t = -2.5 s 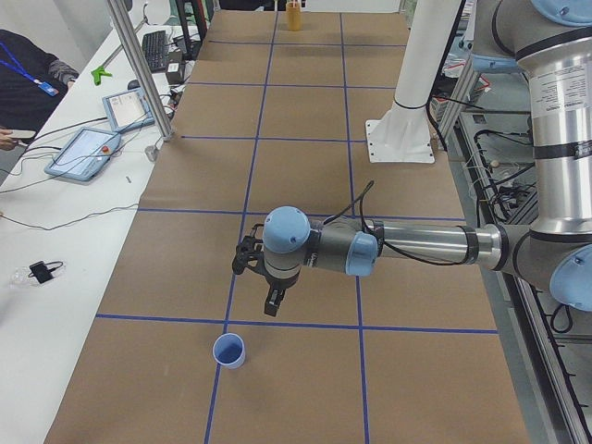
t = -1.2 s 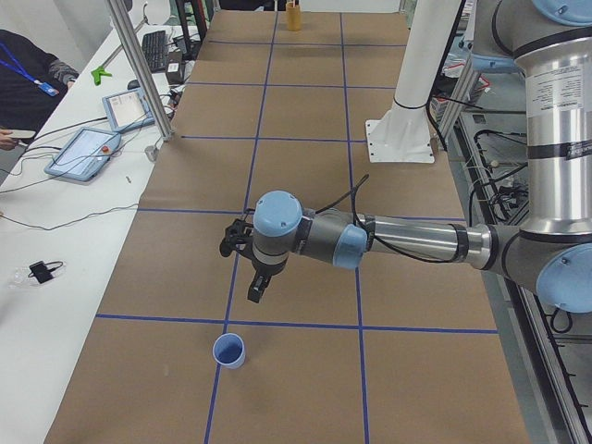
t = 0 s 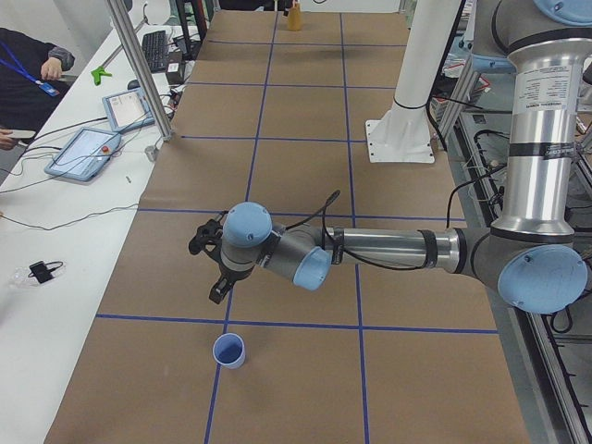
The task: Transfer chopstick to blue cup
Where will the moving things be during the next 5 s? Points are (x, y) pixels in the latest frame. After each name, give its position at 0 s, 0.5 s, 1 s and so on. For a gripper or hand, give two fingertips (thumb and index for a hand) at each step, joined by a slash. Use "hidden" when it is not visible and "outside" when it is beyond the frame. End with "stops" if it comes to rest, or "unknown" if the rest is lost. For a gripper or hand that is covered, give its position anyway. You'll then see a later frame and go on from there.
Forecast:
blue cup: (229, 352) (229, 352) (229, 352) (229, 352) (229, 348) (228, 322) (229, 290) (241, 229) (256, 176) (277, 143) (293, 122)
hand on the right: (43, 70)/(43, 79) (31, 56)/(28, 62) (19, 42)/(12, 46) (9, 33)/(0, 36) (9, 42)/(2, 44) (11, 37)/(4, 39) stops
robot's left gripper: (220, 300)/(241, 272) (211, 348)/(231, 319) (217, 359)/(235, 329) (225, 351)/(242, 323) (231, 346)/(245, 325) (238, 330)/(239, 328) (231, 277)/(233, 276) (240, 216)/(241, 215) (257, 165)/(257, 164) (281, 125)/(281, 124) (293, 117)/(293, 116)

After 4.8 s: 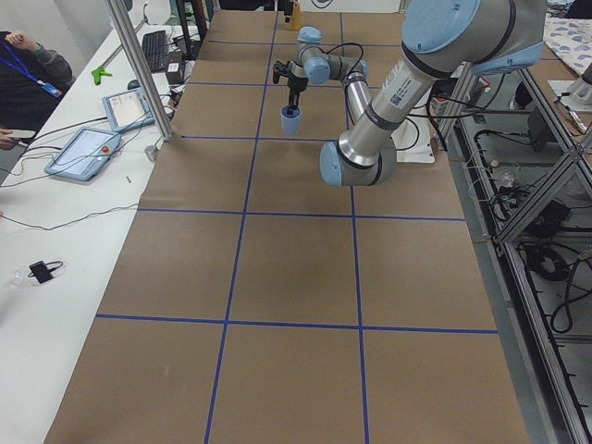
blue cup: (290, 120) (300, 124) stops
hand on the right: (13, 34)/(6, 38) (12, 34)/(5, 38) (12, 34)/(5, 38) (12, 35)/(4, 38) (11, 35)/(3, 39) (11, 36)/(3, 41) (11, 37)/(4, 42) (11, 37)/(4, 42) (14, 40)/(7, 46) (21, 46)/(14, 51) (28, 53)/(22, 58)
robot's left gripper: (290, 116)/(290, 115) (300, 119)/(300, 118) (299, 123)/(299, 122) (299, 125)/(299, 123) (298, 117)/(299, 107) (282, 109)/(287, 96) (233, 147)/(247, 132) (210, 223)/(224, 202) (207, 307)/(226, 278) (240, 352)/(254, 316) (264, 343)/(271, 306)
robot's right gripper: (288, 25)/(286, 19) (288, 25)/(287, 19) (288, 25)/(286, 19) (287, 25)/(286, 19) (286, 25)/(285, 19) (286, 25)/(285, 19) (287, 25)/(286, 18) (288, 18)/(286, 10) (294, 7)/outside (299, 5)/outside (300, 4)/outside

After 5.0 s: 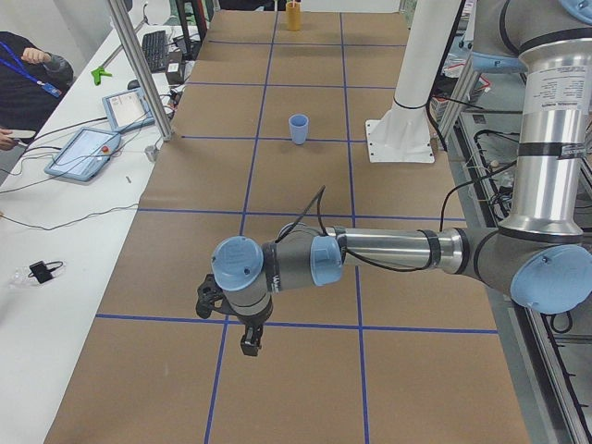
hand on the left: (12, 131)/(18, 141) (27, 124)/(31, 131) (57, 102)/(62, 108) (90, 79)/(95, 83) (101, 72)/(107, 77) (103, 74)/(109, 79) (104, 75)/(111, 81) stops
hand on the right: (27, 51)/(20, 56) (54, 88)/(54, 97) (60, 85)/(59, 95) (64, 78)/(61, 88) stops
robot's left gripper: (263, 343)/(271, 306) (266, 343)/(274, 306) (274, 351)/(282, 314) stops
robot's right gripper: (300, 4)/outside outside outside outside outside outside outside outside outside outside outside

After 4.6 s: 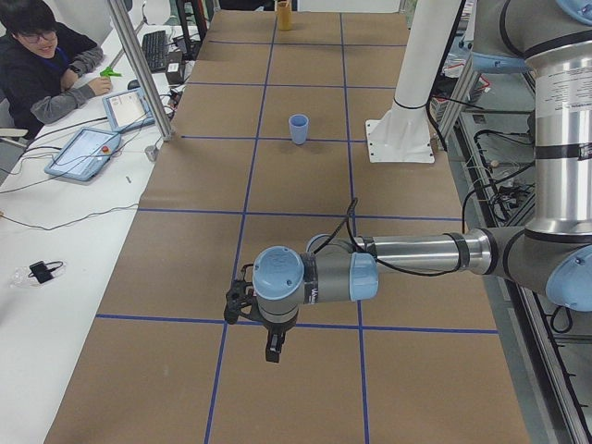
pink chopstick: hidden hidden hidden hidden (263, 19) (265, 31) (279, 52) (292, 73) (301, 86) (303, 92) (303, 97)
robot's right gripper: outside outside outside outside outside (273, 14)/(272, 13) (288, 40)/(286, 40) (302, 55)/(300, 55) (310, 67)/(308, 67) (311, 73)/(309, 72) (310, 79)/(308, 79)

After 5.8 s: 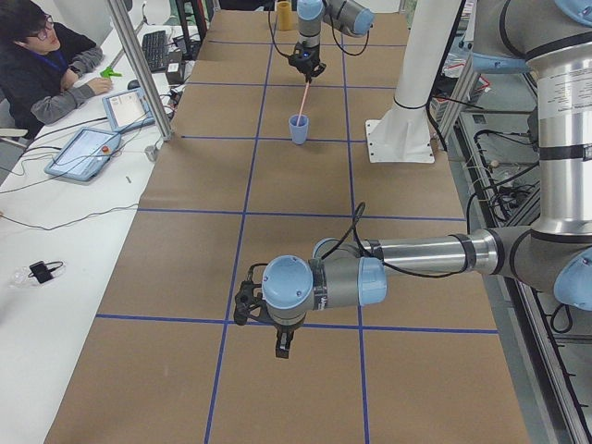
robot's left gripper: (284, 346)/(291, 309) (285, 347)/(291, 310) (285, 346)/(291, 309) (285, 345)/(291, 308) (284, 344)/(290, 307) (283, 343)/(290, 306) (281, 340)/(289, 303) (281, 339)/(289, 303) (281, 342)/(289, 305) (276, 347)/(284, 310) (272, 336)/(277, 300)
robot's right gripper: (310, 84)/(308, 84) (307, 88)/(306, 87) (313, 93)/(300, 90) (314, 87)/(296, 82) (291, 75)/(273, 65) (263, 52)/(247, 43) (259, 32)/(247, 24) (269, 17)/(263, 8) (292, 10)/(289, 1) (298, 7)/outside (297, 7)/outside

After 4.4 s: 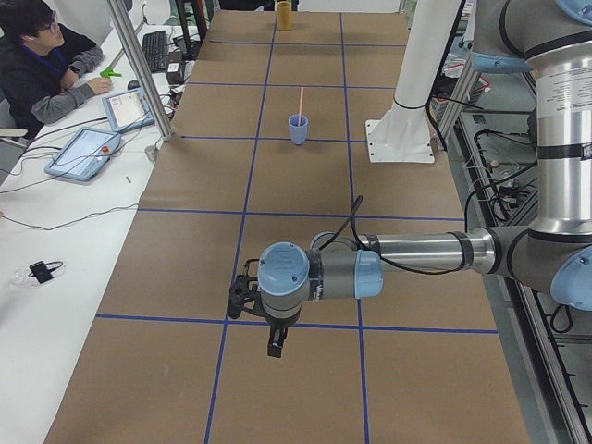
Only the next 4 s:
robot's left gripper: (277, 347)/(285, 311) (272, 338)/(277, 302) (272, 334)/(278, 299) (271, 330)/(277, 294) (274, 330)/(281, 295) (279, 335)/(284, 300) stops

